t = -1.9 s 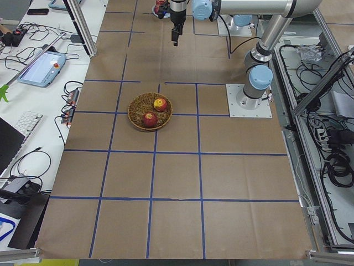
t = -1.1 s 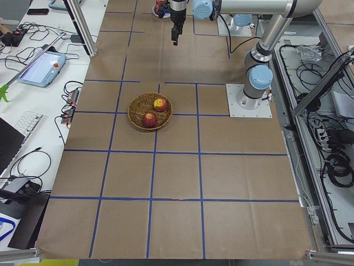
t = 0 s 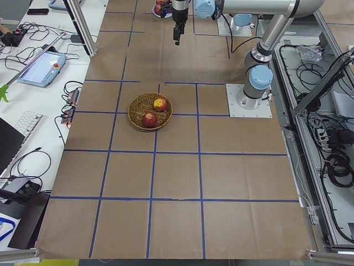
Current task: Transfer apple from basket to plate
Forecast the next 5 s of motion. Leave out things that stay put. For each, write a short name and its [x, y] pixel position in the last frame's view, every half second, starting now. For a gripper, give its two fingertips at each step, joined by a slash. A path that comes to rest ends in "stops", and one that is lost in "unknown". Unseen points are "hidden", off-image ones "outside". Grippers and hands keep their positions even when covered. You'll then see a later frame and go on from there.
red-yellow apple: [160, 105] [160, 105] [160, 105] [160, 105] [160, 105] [160, 105] [160, 105] [160, 105] [160, 103] [160, 101] [160, 80]
robot's left gripper: [178, 45]/[182, 35] [179, 45]/[184, 35] [177, 50]/[182, 39] [167, 76]/[174, 65] [161, 98]/[168, 86] [159, 107]/[166, 95] [158, 110]/[165, 99] [159, 110]/[164, 102] [159, 106]/[164, 99] [159, 105]/[163, 98] [157, 86]/[162, 80]

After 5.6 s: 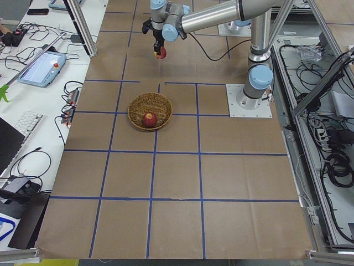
red-yellow apple: [160, 53] [165, 53] [170, 54] [174, 54] stops
robot's left gripper: [159, 55]/[162, 49] [160, 50]/[163, 45] [160, 50]/[162, 45] [159, 49]/[162, 43] [157, 46]/[161, 38] [165, 40]/[170, 30] [176, 36]/[181, 26] [178, 36]/[182, 25] [178, 38]/[182, 27] [179, 40]/[184, 29] [180, 40]/[184, 30]
robot's right gripper: outside outside outside outside outside outside [174, 4]/outside [173, 24]/[174, 16] [174, 46]/[174, 38] [172, 57]/[172, 49] [172, 61]/[172, 53]

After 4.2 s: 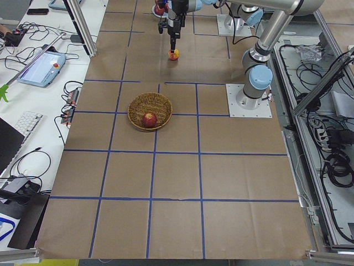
robot's right gripper: [173, 53]/[173, 44] [172, 61]/[172, 52] [172, 61]/[172, 52] [172, 60]/[172, 54] [169, 47]/[170, 43] [164, 18]/[165, 13] outside outside [162, 1]/outside [160, 2]/outside outside

